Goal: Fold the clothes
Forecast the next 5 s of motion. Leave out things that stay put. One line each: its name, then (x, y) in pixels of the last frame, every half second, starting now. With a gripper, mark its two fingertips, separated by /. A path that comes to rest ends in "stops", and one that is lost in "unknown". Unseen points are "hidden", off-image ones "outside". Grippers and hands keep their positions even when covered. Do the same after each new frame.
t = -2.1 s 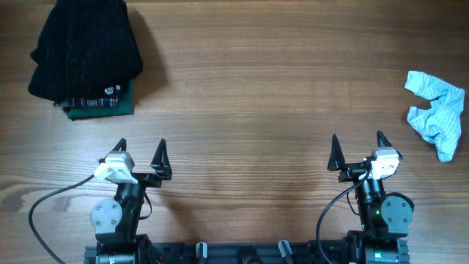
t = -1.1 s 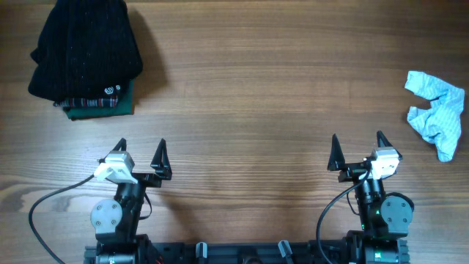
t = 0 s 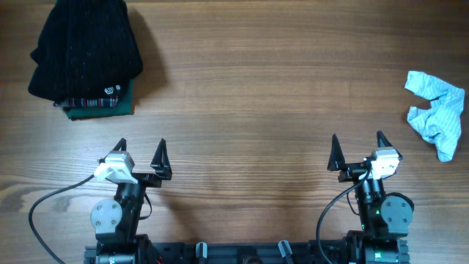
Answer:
robot's left gripper: (126, 140)/(162, 140) (126, 139)/(161, 140) (126, 139)/(161, 139) (134, 134)/(167, 132) (155, 96)/(184, 85) (168, 98)/(196, 87) (168, 95)/(196, 85) (168, 92)/(196, 83) (175, 88)/(203, 80) stops
robot's right gripper: (336, 136)/(376, 132) (336, 136)/(376, 133) (344, 117)/(384, 118) (341, 77)/(380, 81) (384, 81)/(418, 98) (429, 99)/(452, 126) (415, 112)/(438, 133) (432, 118)/(455, 139) (438, 127)/(447, 135) (430, 137)/(432, 139) (423, 132)/(431, 139)

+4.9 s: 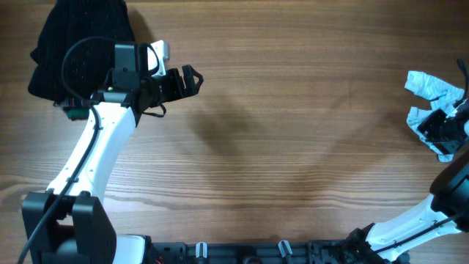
light blue striped baby pants: (438, 112) (428, 111) (334, 57) (306, 76) (295, 89) (284, 103) (281, 106) (281, 106) (281, 106) (283, 105) (289, 106)
robot's left gripper: (172, 87)/(201, 79) (171, 87)/(200, 79) (150, 86)/(179, 75) (144, 86)/(173, 74) (144, 88)/(173, 75) (144, 89)/(173, 76) (155, 89)/(183, 78) (159, 89)/(188, 79) stops
robot's right gripper: (421, 129)/(434, 142) (410, 128)/(410, 128) (349, 40)/(350, 40) (297, 62)/(298, 62) (270, 79)/(271, 79) (261, 77)/(286, 82) (288, 94)/(313, 101) (282, 109)/(300, 125) (284, 115)/(298, 131) (290, 113)/(290, 113) (303, 99)/(303, 100)

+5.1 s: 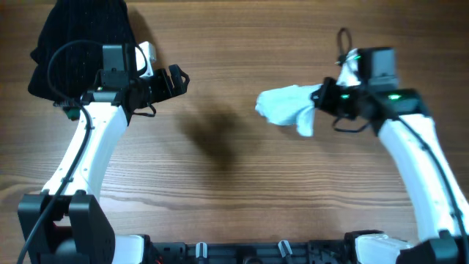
light blue striped baby pants: (290, 106) (340, 104) (324, 104) (305, 104) (288, 102) stops
robot's left gripper: (158, 90)/(188, 79) (158, 90)/(188, 79) (158, 89)/(188, 79) (158, 87)/(187, 77) (162, 87)/(191, 78) (210, 72)/(228, 78) (259, 71)/(261, 72) (264, 74)/(264, 74) (261, 34)/(261, 34) (273, 64)/(273, 64) (272, 78)/(272, 78)
robot's right gripper: (315, 97)/(315, 97) (379, 85)/(379, 85) (338, 86)/(338, 86) (268, 84)/(285, 75) (260, 81)/(290, 74) (294, 85)/(308, 87) (315, 90)/(317, 91) (312, 102)/(314, 103) (313, 100)/(315, 101) (321, 99)/(323, 100) (321, 99)/(323, 100)

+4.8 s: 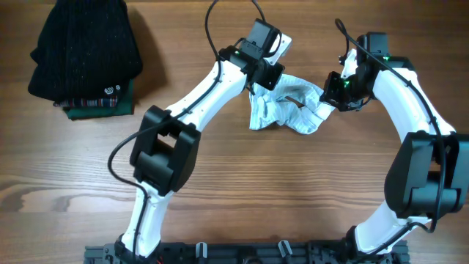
light blue striped baby pants: (288, 102) (286, 102) (284, 102) (282, 101) (278, 100) (271, 97) (264, 90) (259, 87) stops
robot's left gripper: (274, 73)/(274, 73) (265, 78)/(265, 78) (254, 76)/(254, 76) (253, 76)/(253, 76) (248, 74)/(248, 74) (234, 69)/(234, 69) (224, 66)/(241, 72) (213, 55)/(238, 64) (233, 93)/(233, 93) (230, 102)/(230, 102) (224, 107)/(224, 107)
robot's right gripper: (321, 99)/(323, 100) (321, 101)/(323, 102) (319, 103)/(320, 104) (317, 104)/(317, 104) (317, 87)/(319, 88) (309, 74)/(321, 76) (309, 63)/(335, 68) (310, 71)/(335, 77) (287, 101)/(287, 101) (285, 110)/(285, 110) (292, 106)/(292, 106)

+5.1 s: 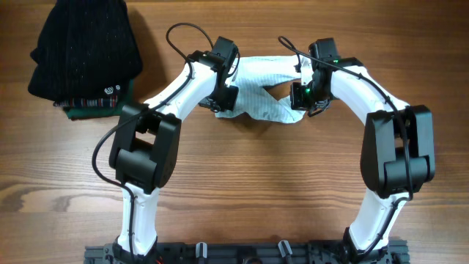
light blue striped baby pants: (259, 87) (259, 87) (270, 90) (274, 91) (276, 91) stops
robot's left gripper: (224, 107)/(224, 107) (223, 106)/(223, 106) (223, 106)/(223, 106) (221, 108)/(222, 108) (221, 114)/(221, 114) (234, 124)/(234, 124) (227, 121)/(244, 126) (233, 122)/(247, 126) (235, 127)/(247, 131) (238, 127)/(243, 129) (241, 118)/(249, 119)
robot's right gripper: (293, 106)/(294, 106) (297, 108)/(298, 109) (323, 105)/(323, 105) (319, 113)/(330, 116) (322, 92)/(348, 100) (328, 103)/(354, 112) (320, 108)/(345, 114) (319, 112)/(340, 116) (319, 113)/(337, 117) (320, 116)/(327, 118) (318, 117)/(326, 120)

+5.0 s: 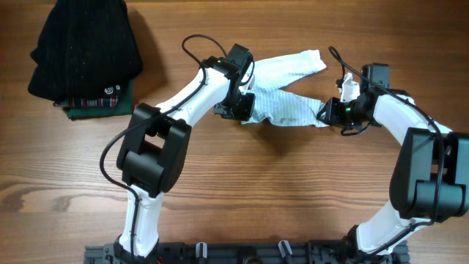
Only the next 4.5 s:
light blue striped baby pants: (279, 90) (280, 90) (279, 90) (275, 92) (270, 93) (270, 98) (271, 100) (278, 90) (279, 85) (279, 83)
robot's left gripper: (241, 118)/(249, 119) (243, 117)/(249, 117) (249, 115)/(253, 114) (250, 118)/(250, 118) (228, 112)/(228, 112) (223, 115)/(223, 115) (223, 123)/(223, 123) (231, 100)/(231, 100) (232, 85)/(232, 85) (227, 86)/(228, 86)
robot's right gripper: (318, 117)/(326, 120) (317, 117)/(326, 120) (316, 117)/(326, 120) (320, 122)/(321, 122) (322, 121)/(323, 121) (328, 118)/(328, 118) (330, 116)/(330, 116) (332, 94)/(333, 94) (321, 96)/(321, 96) (323, 101)/(323, 101)

